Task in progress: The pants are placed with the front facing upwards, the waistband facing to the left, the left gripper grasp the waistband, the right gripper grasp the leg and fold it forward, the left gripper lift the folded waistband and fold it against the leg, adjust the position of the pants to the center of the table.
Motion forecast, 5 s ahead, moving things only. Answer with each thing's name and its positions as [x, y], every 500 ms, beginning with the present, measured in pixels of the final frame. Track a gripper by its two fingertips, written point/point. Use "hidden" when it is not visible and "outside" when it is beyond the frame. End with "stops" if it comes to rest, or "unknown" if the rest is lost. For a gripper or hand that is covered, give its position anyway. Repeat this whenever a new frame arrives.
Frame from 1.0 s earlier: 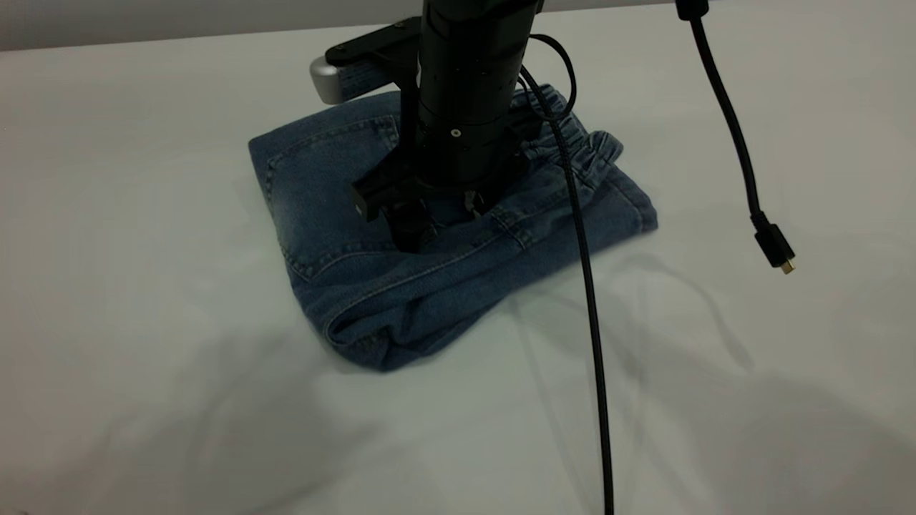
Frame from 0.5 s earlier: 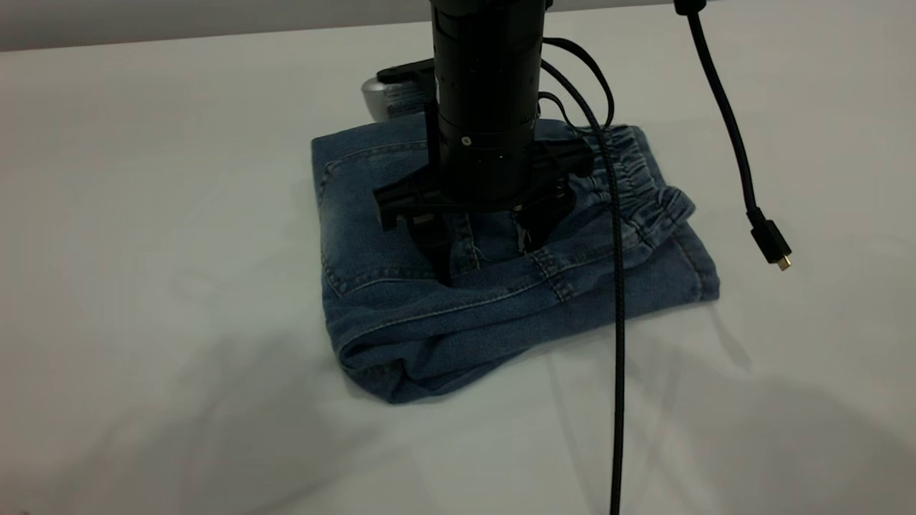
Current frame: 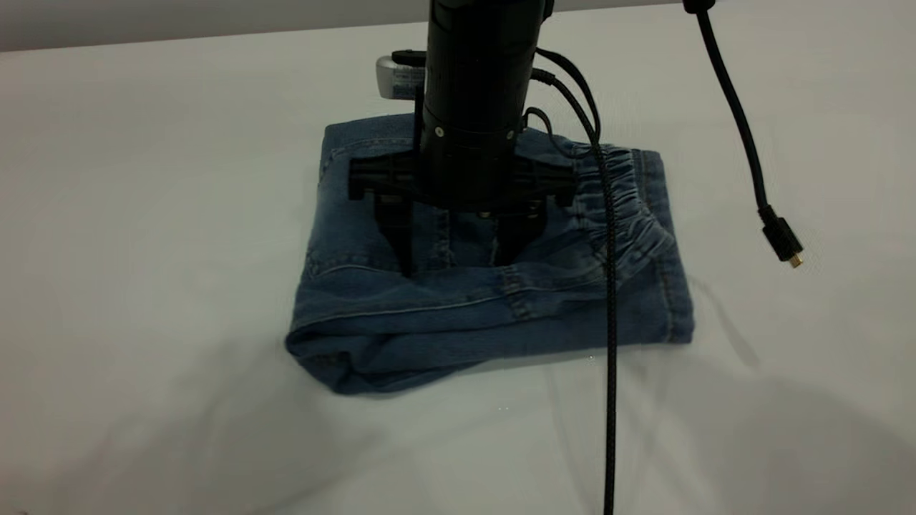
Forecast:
robot's right gripper: [420, 284]/[484, 281] [411, 239]/[475, 233] outside outside outside outside outside outside outside outside outside

